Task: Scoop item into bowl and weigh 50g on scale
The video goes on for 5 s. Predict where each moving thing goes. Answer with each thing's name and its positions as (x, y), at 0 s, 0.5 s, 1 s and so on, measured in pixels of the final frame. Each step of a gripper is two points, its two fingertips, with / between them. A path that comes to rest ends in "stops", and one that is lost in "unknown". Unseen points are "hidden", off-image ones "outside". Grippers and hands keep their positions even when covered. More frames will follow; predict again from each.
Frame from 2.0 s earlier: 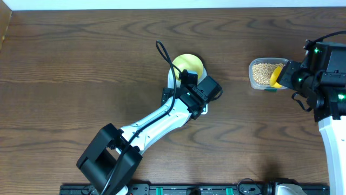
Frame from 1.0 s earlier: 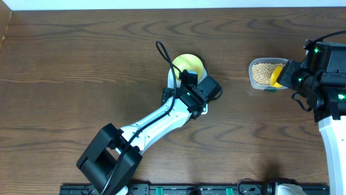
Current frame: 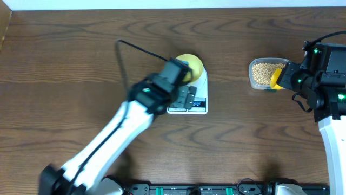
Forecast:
robot's left gripper: (164, 86)/(190, 94) (162, 92)/(185, 106) (163, 92)/(184, 108) (162, 92)/(183, 109) (161, 93)/(182, 110) (161, 92)/(182, 110) (161, 92)/(182, 110) (162, 93)/(183, 111) (156, 90)/(176, 108) stops

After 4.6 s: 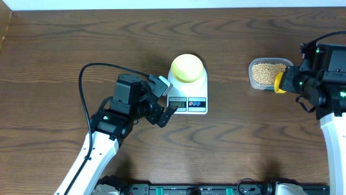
yellow measuring scoop: (281, 83) (282, 77) (283, 71) (281, 69) (280, 70) (280, 71) (279, 72) (279, 72) (279, 72) (280, 71) (282, 69)
robot's right gripper: (287, 74)/(287, 74) (293, 65)/(293, 65) (288, 60)/(288, 60) (282, 63)/(282, 63) (279, 67)/(279, 67) (288, 70)/(288, 70) (283, 71)/(283, 71) (283, 72)/(283, 72) (283, 72)/(283, 72) (288, 72)/(288, 72) (291, 70)/(291, 70)

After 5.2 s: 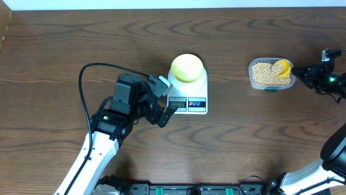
yellow measuring scoop: (284, 69) (286, 65) (289, 61) (284, 59) (273, 57) (251, 57) (221, 57) (199, 58) (192, 60) stops
robot's right gripper: (293, 70)/(293, 70) (298, 67)/(298, 67) (301, 64)/(301, 64) (302, 61)/(302, 61) (287, 59)/(287, 59) (261, 58)/(261, 58) (230, 55)/(230, 55) (206, 57)/(206, 57) (202, 59)/(202, 59) (197, 60)/(197, 60) (198, 60)/(198, 60)

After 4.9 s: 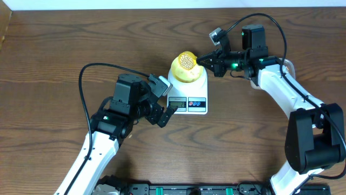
yellow measuring scoop: (190, 61) (191, 62) (191, 60) (191, 59) (191, 57) (191, 49) (206, 40) (242, 43) (269, 57) (277, 69) (276, 71)
robot's right gripper: (198, 60)/(198, 60) (198, 60)/(198, 60) (198, 60)/(198, 60) (198, 60)/(198, 60) (198, 60)/(198, 60) (197, 52)/(197, 52) (218, 34)/(218, 34) (254, 43)/(254, 43) (275, 57)/(275, 57) (282, 64)/(282, 64) (274, 71)/(274, 71)

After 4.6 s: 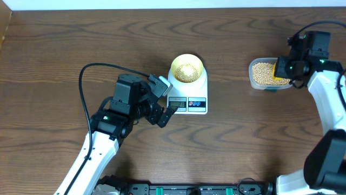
robot's right gripper: (280, 68)/(280, 68) (273, 71)/(273, 71) (272, 73)/(272, 73) (273, 75)/(273, 75) (272, 80)/(272, 80) (274, 81)/(274, 81) (275, 81)/(275, 81) (272, 82)/(272, 82) (271, 81)/(271, 81) (270, 77)/(270, 77) (270, 77)/(270, 77)

